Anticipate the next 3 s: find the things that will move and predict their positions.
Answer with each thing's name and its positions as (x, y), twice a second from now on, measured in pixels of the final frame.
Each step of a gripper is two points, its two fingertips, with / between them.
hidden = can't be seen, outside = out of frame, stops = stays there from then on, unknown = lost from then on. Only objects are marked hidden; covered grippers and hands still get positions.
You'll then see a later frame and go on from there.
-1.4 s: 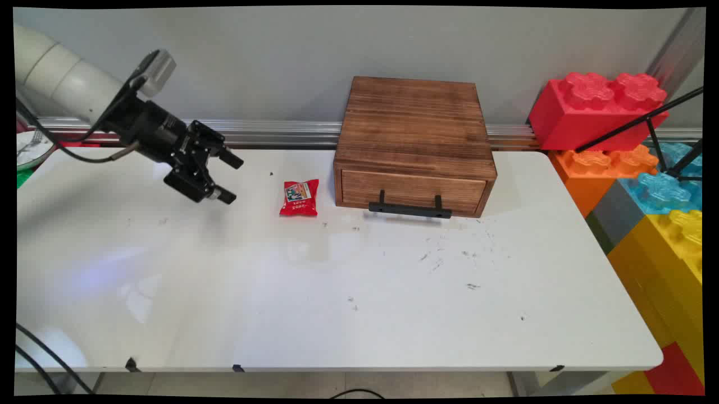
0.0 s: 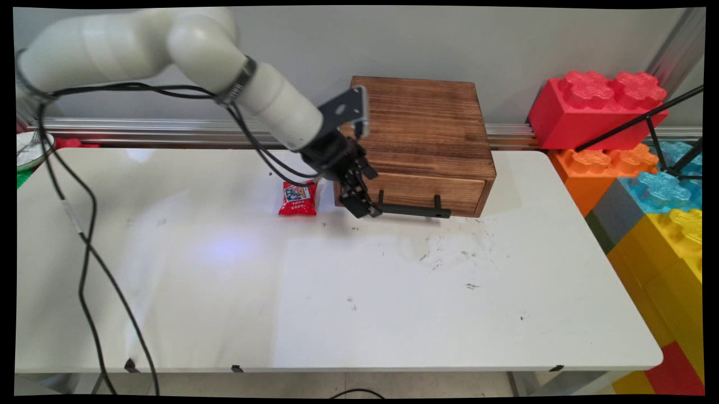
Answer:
wooden drawer with black handle: (412, 164) (412, 164) (412, 165) (412, 170) (413, 178) (413, 195) (413, 213)
black robot gripper: (374, 175)/(376, 213) (389, 189)/(390, 226) (402, 202)/(402, 238) (405, 213)/(409, 251) (410, 226)/(417, 265) (408, 246)/(416, 288) (402, 268)/(409, 312)

